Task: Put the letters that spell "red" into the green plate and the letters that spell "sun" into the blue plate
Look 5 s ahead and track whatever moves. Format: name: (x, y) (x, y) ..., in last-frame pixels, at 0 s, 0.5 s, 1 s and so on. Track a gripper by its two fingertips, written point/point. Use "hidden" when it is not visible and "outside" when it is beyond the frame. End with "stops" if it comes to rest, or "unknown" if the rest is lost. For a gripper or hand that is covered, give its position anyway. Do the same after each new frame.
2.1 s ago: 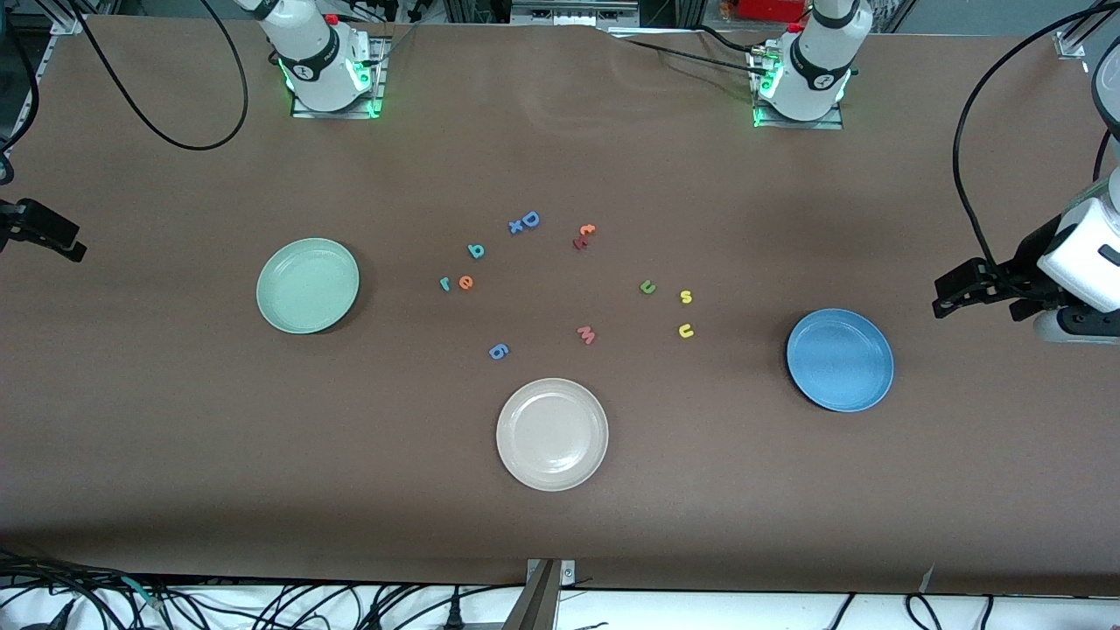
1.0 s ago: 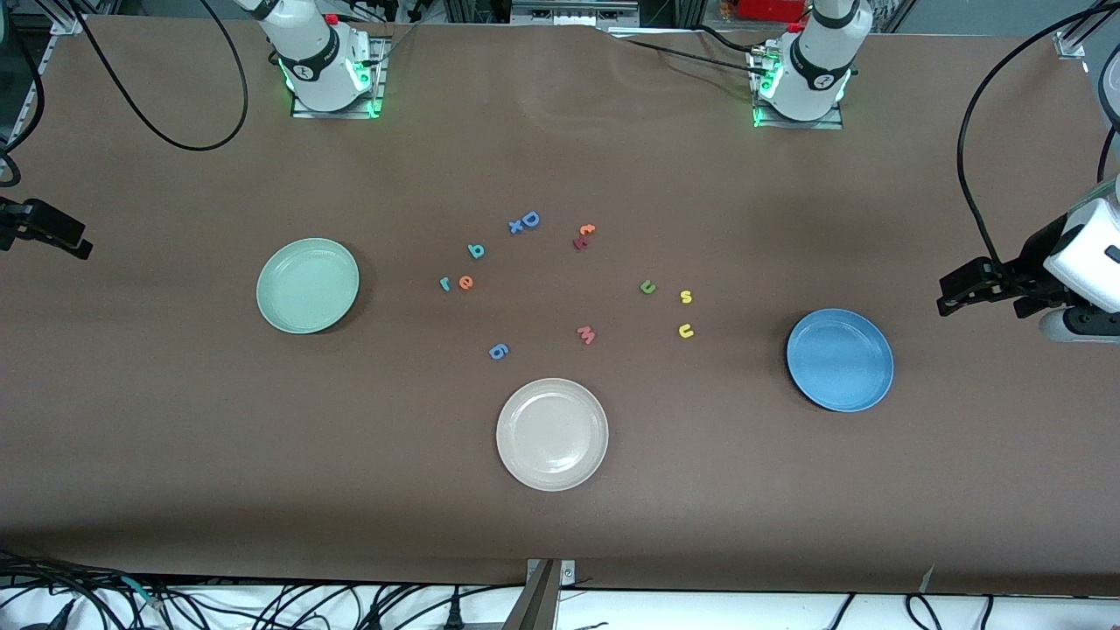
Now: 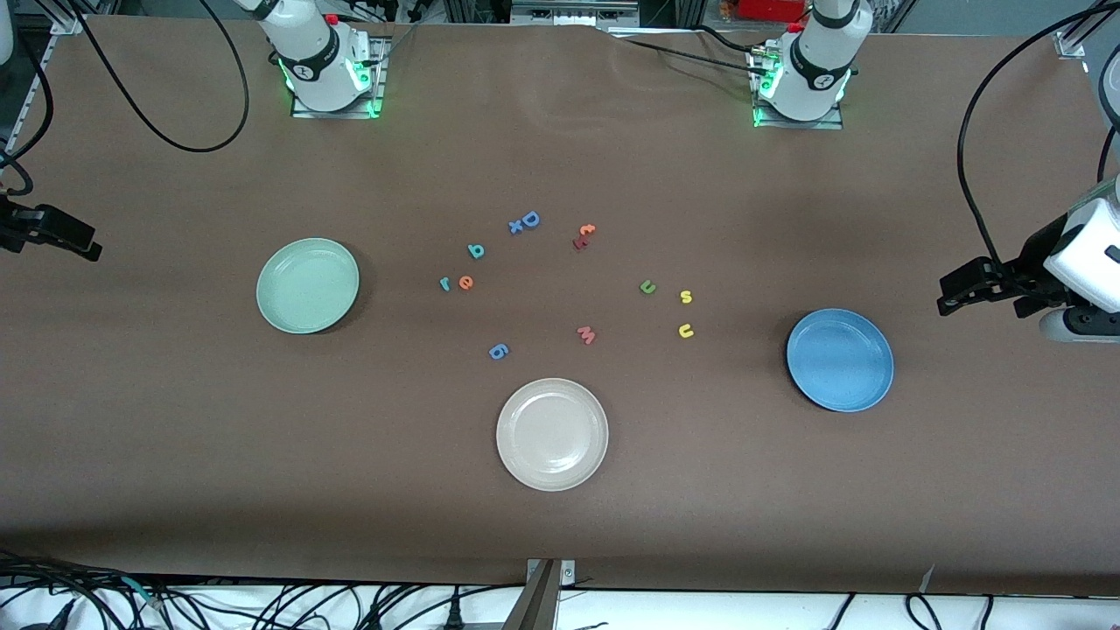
robot's right gripper: (26, 247)/(96, 255) (26, 247)/(96, 255) (26, 247)/(96, 255) (26, 247)/(96, 255) (26, 247)/(96, 255) (26, 247)/(96, 255) (27, 247)/(97, 255) (27, 247)/(97, 255) (40, 249)/(110, 255) (155, 246)/(218, 257) (309, 244)/(364, 257)

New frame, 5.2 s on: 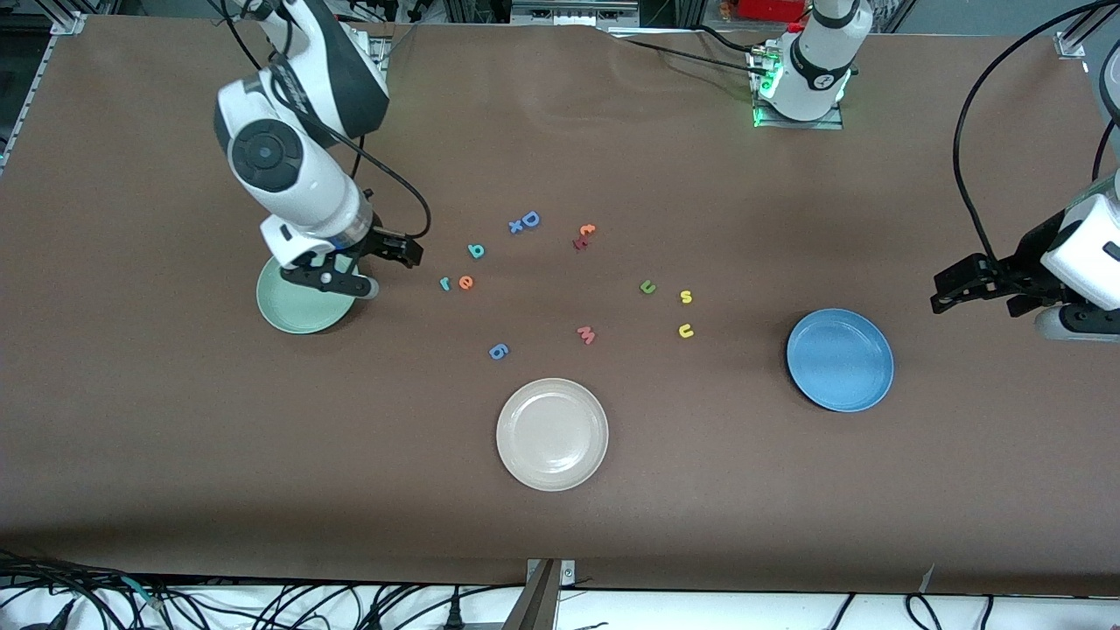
robot's left gripper: (935, 306)/(1005, 309) (889, 312)/(956, 319) (807, 332)/(867, 341) (740, 345)/(795, 344) (722, 335)/(773, 331) (708, 322)/(756, 319) (679, 325)/(725, 321) (668, 328)/(713, 323) stops
robot's right gripper: (357, 252)/(409, 263) (399, 263)/(445, 270) (407, 274)/(450, 280) (420, 281)/(454, 286) (426, 280)/(461, 282) (423, 283)/(456, 285) (429, 283)/(456, 284) (437, 284)/(447, 285) (437, 285)/(444, 286) (377, 285)/(386, 286) (287, 296)/(297, 296)

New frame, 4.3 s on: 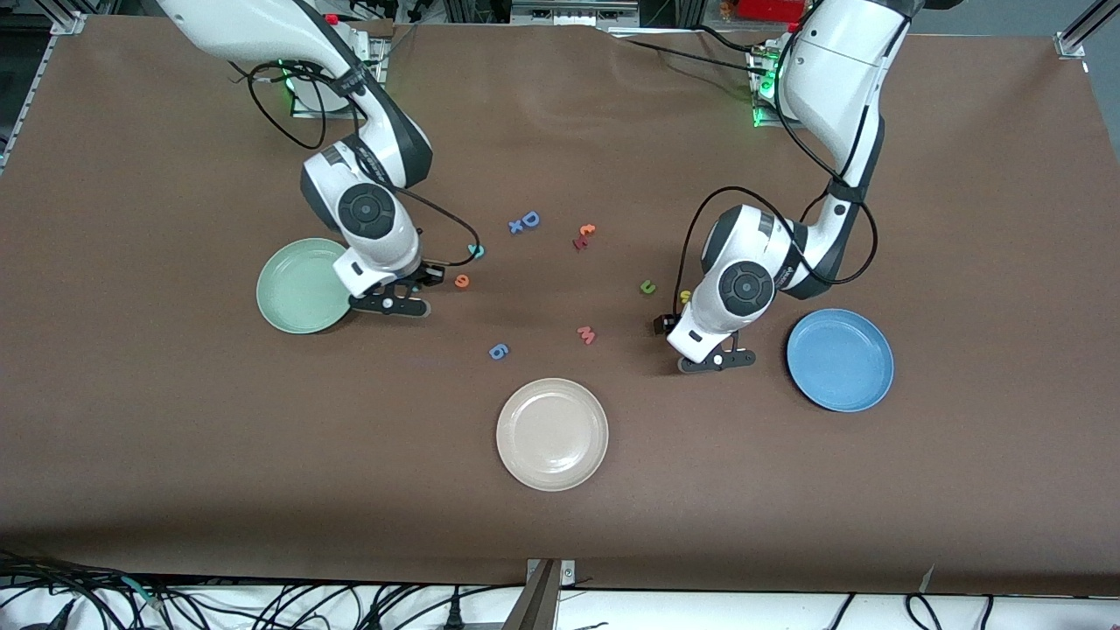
robot's left gripper: (666, 328)/(710, 324) (666, 332)/(709, 327) (668, 332)/(706, 328) (671, 332)/(701, 329) (678, 332)/(693, 330) (679, 332)/(692, 330) (679, 333)/(693, 331) (693, 335)/(707, 333) (766, 334)/(781, 335) (820, 337)/(834, 339) (818, 345)/(836, 348)
robot's right gripper: (412, 284)/(420, 285) (319, 293)/(328, 293) (281, 300)/(289, 300) (277, 294)/(285, 294) (269, 289)/(296, 290) (309, 278)/(350, 283) (398, 271)/(439, 284) (432, 267)/(470, 283) (448, 271)/(475, 282) (452, 274)/(474, 284) (459, 278)/(470, 282)

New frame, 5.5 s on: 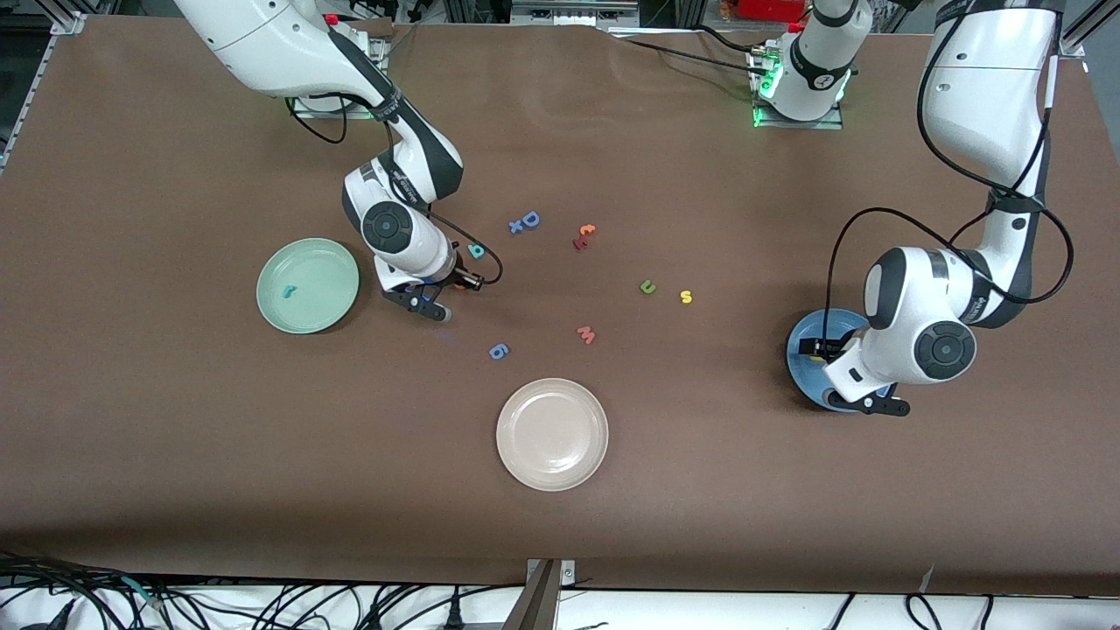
teal letter d: (476, 250) (476, 250) (476, 250) (476, 250) (476, 250) (476, 250) hidden hidden hidden hidden (455, 270)
robot's left gripper: (808, 349)/(855, 355) (753, 340)/(801, 337) (723, 324)/(769, 317) (697, 309)/(742, 300) (683, 304)/(727, 299) (672, 295)/(716, 293) (671, 293)/(715, 292) (670, 296)/(712, 294) (671, 297)/(708, 296) (676, 300)/(700, 299) (677, 301)/(698, 299)
robot's right gripper: (458, 279)/(469, 284) (396, 282)/(409, 286) (308, 281)/(322, 283) (300, 284)/(313, 286) (293, 277)/(330, 282) (382, 249)/(423, 264) (452, 242)/(487, 262) (466, 240)/(498, 261) (464, 236)/(495, 256) (471, 241)/(490, 254) (478, 246)/(484, 250)

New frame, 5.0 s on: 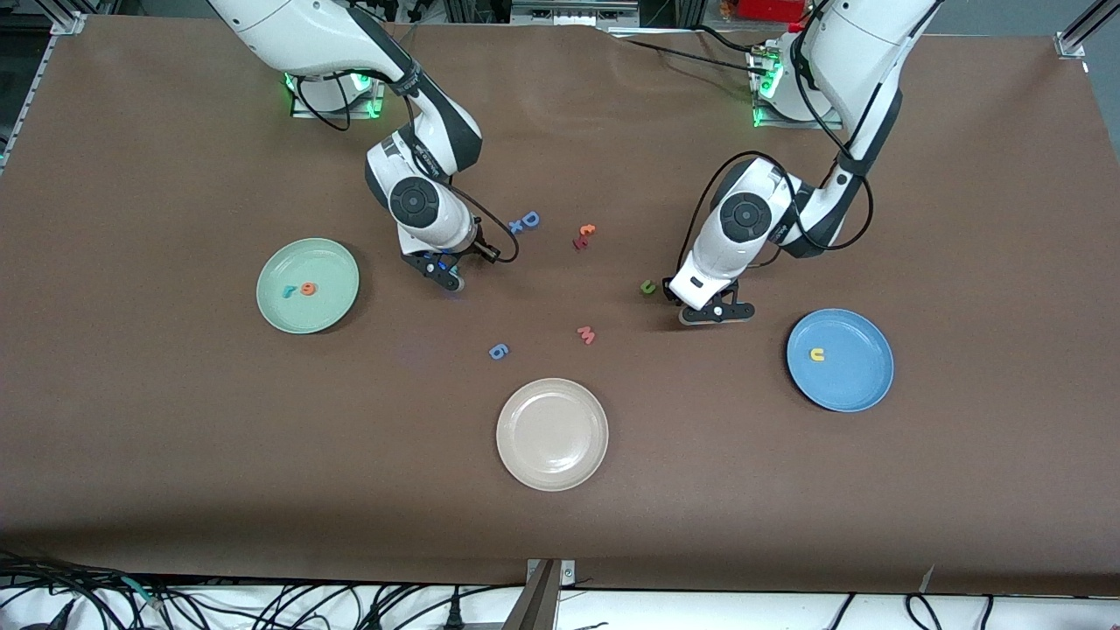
teal letter d: (455, 270) (452, 273) (450, 273) hidden hidden hidden hidden hidden hidden hidden (333, 280)
robot's left gripper: (677, 301)/(698, 299) (682, 301)/(695, 300) (684, 301)/(694, 301) (687, 304)/(697, 303) (711, 318)/(722, 317) (771, 335)/(783, 336) (826, 352)/(838, 355) (834, 359)/(859, 367) (791, 346)/(840, 354) (697, 317)/(745, 315) (665, 304)/(711, 300)
robot's right gripper: (478, 246)/(484, 250) (471, 252)/(477, 255) (462, 259)/(469, 263) (438, 266)/(457, 277) (439, 268)/(458, 278) (442, 270)/(459, 279) (443, 273)/(455, 280) (372, 271)/(385, 277) (310, 271)/(324, 275) (316, 276)/(330, 280) (279, 265)/(324, 279)

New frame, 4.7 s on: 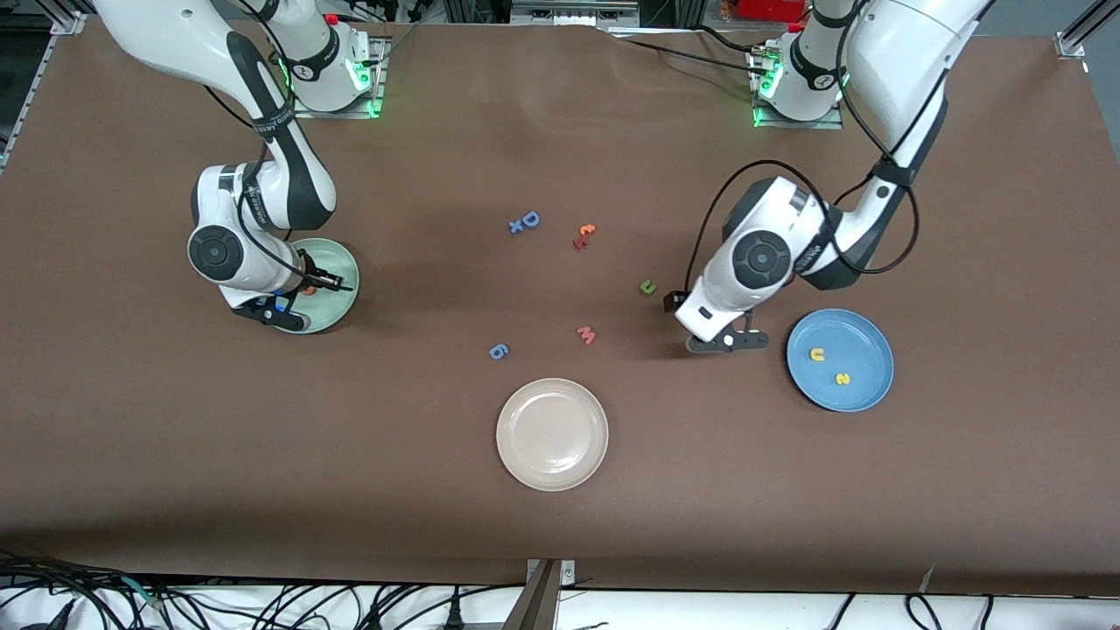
robot's left gripper: (678, 308)/(725, 306) (657, 302)/(702, 297) (641, 296)/(684, 288) (634, 288)/(676, 280) (632, 288)/(672, 280) (635, 289)/(664, 283) (638, 288)/(659, 284) (641, 288)/(655, 285) (641, 288)/(655, 285) (657, 299)/(672, 296) (706, 311)/(721, 311)
robot's right gripper: (311, 276)/(334, 282) (253, 259)/(302, 274) (163, 253)/(221, 270) (143, 252)/(204, 268) (138, 252)/(199, 268) (125, 251)/(185, 269) (116, 251)/(176, 270) (115, 255)/(172, 273) (115, 254)/(173, 272) (111, 257)/(168, 274) (109, 275)/(165, 293)

